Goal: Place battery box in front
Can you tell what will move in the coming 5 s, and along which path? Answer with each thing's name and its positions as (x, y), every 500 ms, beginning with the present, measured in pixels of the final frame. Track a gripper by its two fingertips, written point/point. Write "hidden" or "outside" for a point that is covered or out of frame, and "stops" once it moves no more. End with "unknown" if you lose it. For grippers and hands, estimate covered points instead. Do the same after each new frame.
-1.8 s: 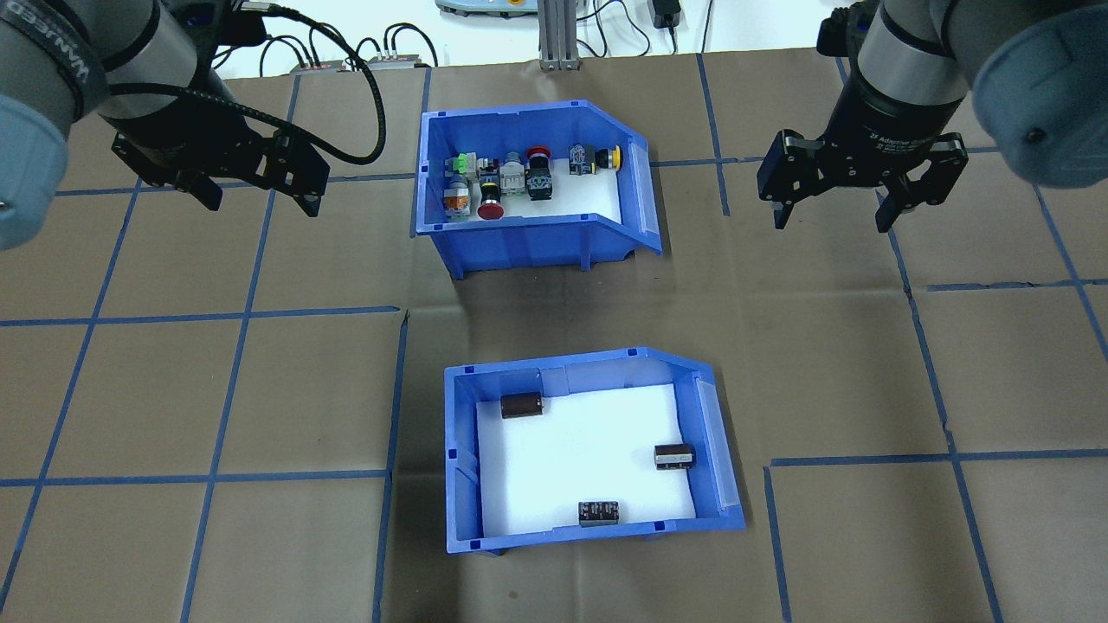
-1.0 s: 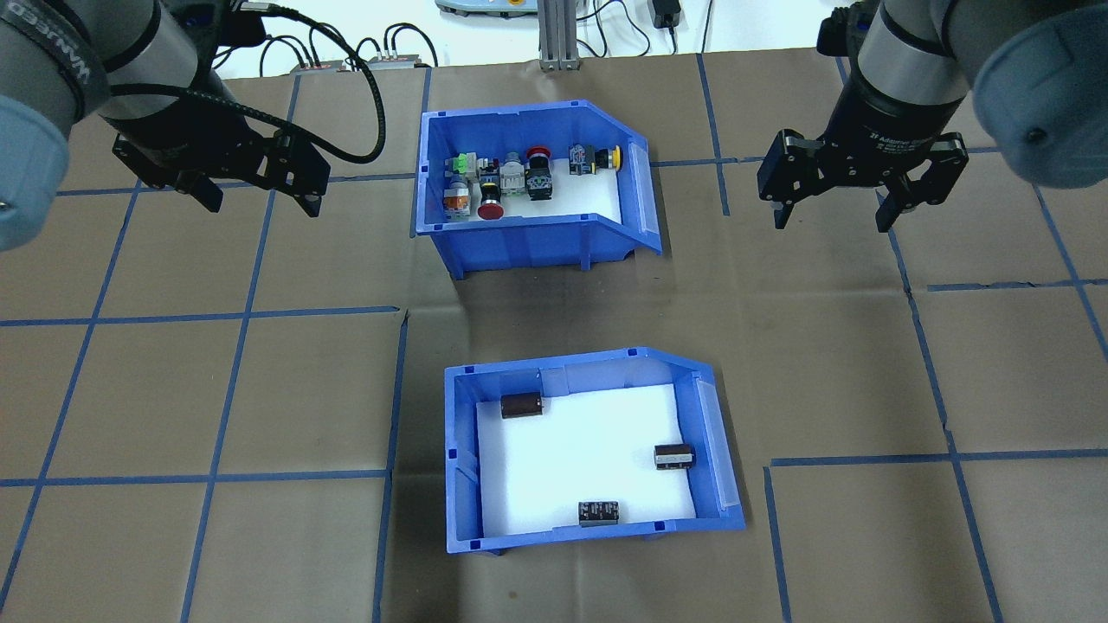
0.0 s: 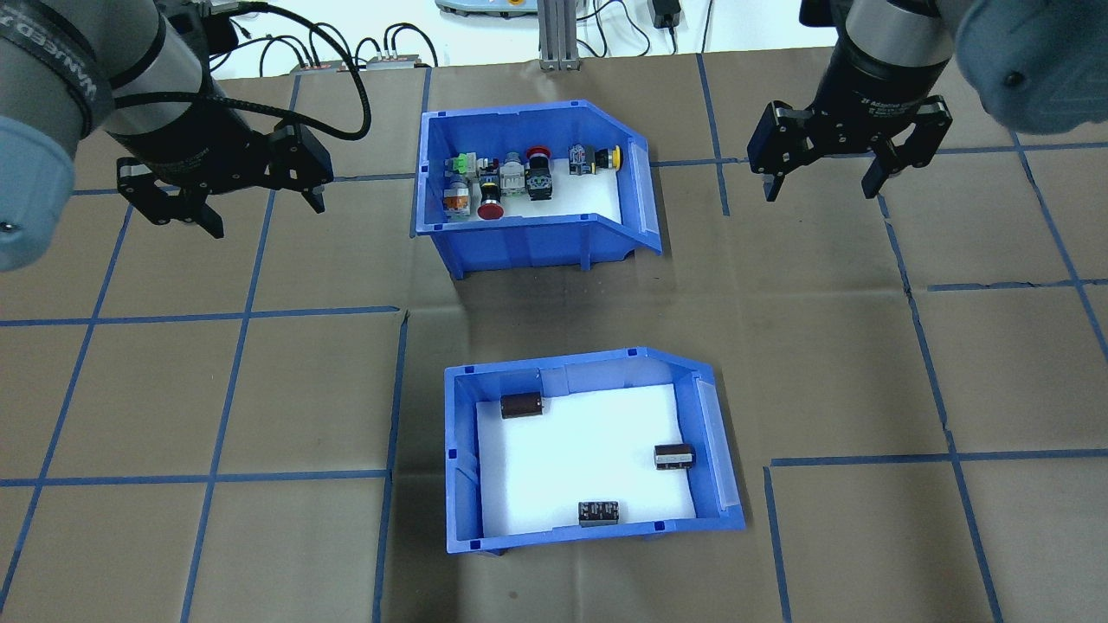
blue bin with push buttons: (535, 187) (535, 187) (535, 187) (535, 187) (535, 187) (535, 187) (535, 187) (535, 187) (535, 176) (566, 144) (659, 121)
blue bin with black batteries: (589, 450) (589, 450) (589, 450) (589, 450) (589, 450) (589, 450) (589, 450) (589, 450) (589, 442) (587, 436) (590, 416)
robot's left gripper: (227, 230)/(319, 207) (259, 251)/(347, 220) (341, 310)/(421, 263) (412, 413)/(468, 339) (492, 503)/(513, 412) (527, 546)/(524, 454) (539, 548)/(529, 460) (545, 549)/(535, 465) (551, 514)/(548, 485) (567, 511)/(567, 511) (575, 505)/(575, 505)
robot's right gripper: (771, 189)/(862, 184) (762, 162)/(838, 137) (717, 161)/(761, 112) (646, 177)/(662, 115) (567, 197)/(577, 134) (500, 245)/(504, 186) (502, 274)/(505, 223) (507, 251)/(507, 237) (511, 227)/(511, 223) (530, 185)/(530, 181) (639, 162)/(638, 158)

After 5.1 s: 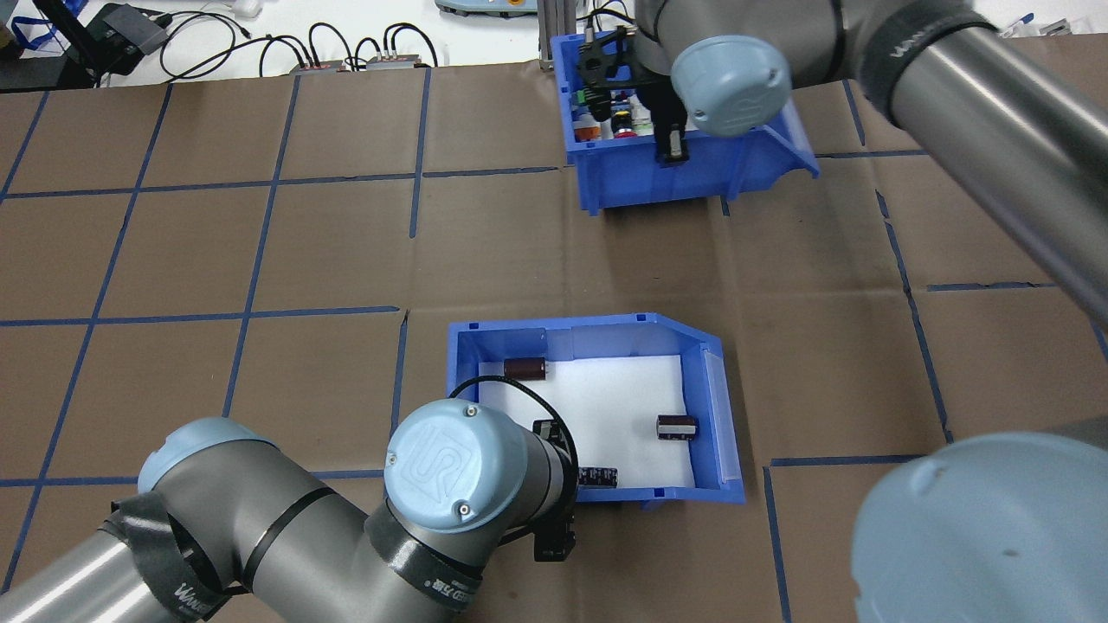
blue bin with push buttons: (682, 118) (829, 108) (918, 152) (921, 222) (902, 258) (900, 275) (888, 320) (850, 353) (781, 364) (727, 369) (675, 377)
blue bin with black batteries: (590, 410) (529, 332) (468, 260) (488, 184) (568, 137) (603, 151) (604, 159) (601, 165) (588, 176) stops
robot's left gripper: (570, 494)/(570, 494) (508, 415)/(508, 415) (438, 331)/(438, 331) (455, 243)/(455, 243) (537, 192)/(537, 192) (578, 203)/(578, 203) (579, 209)/(579, 208) (578, 226)/(576, 194) (555, 240)/(552, 183) (492, 232)/(504, 172) (385, 212)/(448, 164)
robot's right gripper: (669, 159)/(668, 155) (820, 152)/(819, 147) (915, 199)/(914, 194) (927, 279)/(925, 274) (925, 311)/(922, 306) (925, 326)/(922, 321) (916, 380)/(914, 374) (869, 422)/(868, 415) (789, 441)/(787, 434) (704, 447)/(704, 440) (644, 455)/(644, 449)

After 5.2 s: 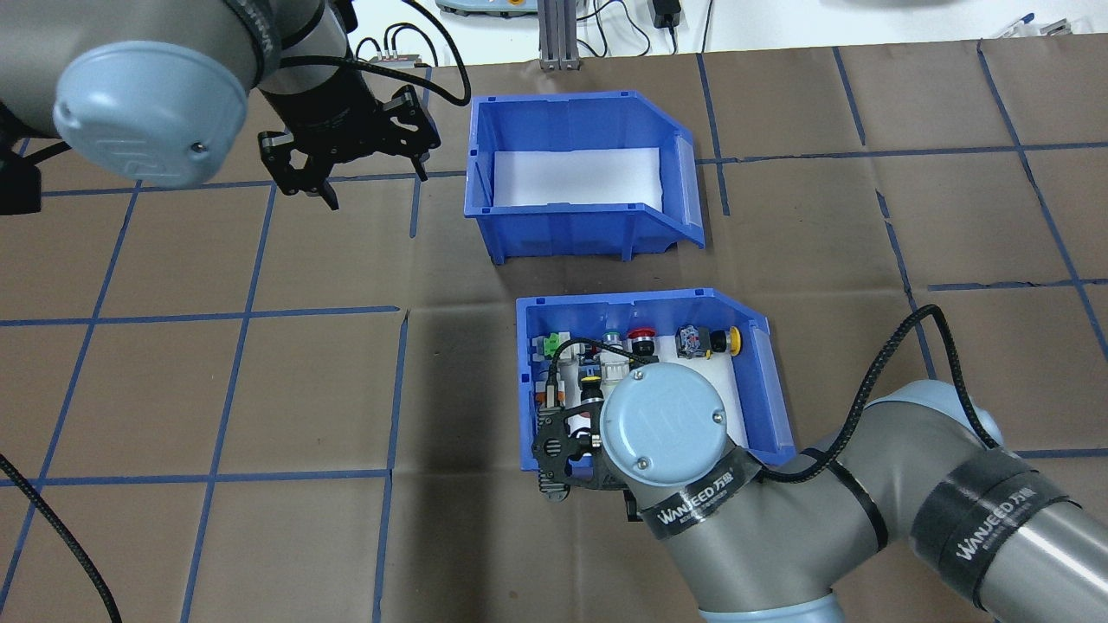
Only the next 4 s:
robot's left gripper: (342, 202)/(422, 174) (275, 196)/(360, 201) (263, 219)/(348, 227) (273, 225)/(358, 230) (252, 226)/(340, 233) stops
robot's right gripper: (630, 462)/(630, 455) (616, 503)/(612, 430) (611, 488)/(607, 410) (631, 419)/(635, 340) (680, 347)/(694, 269) (728, 303)/(760, 231) (784, 218)/(860, 176) (776, 165)/(864, 154) (764, 190)/(852, 190)

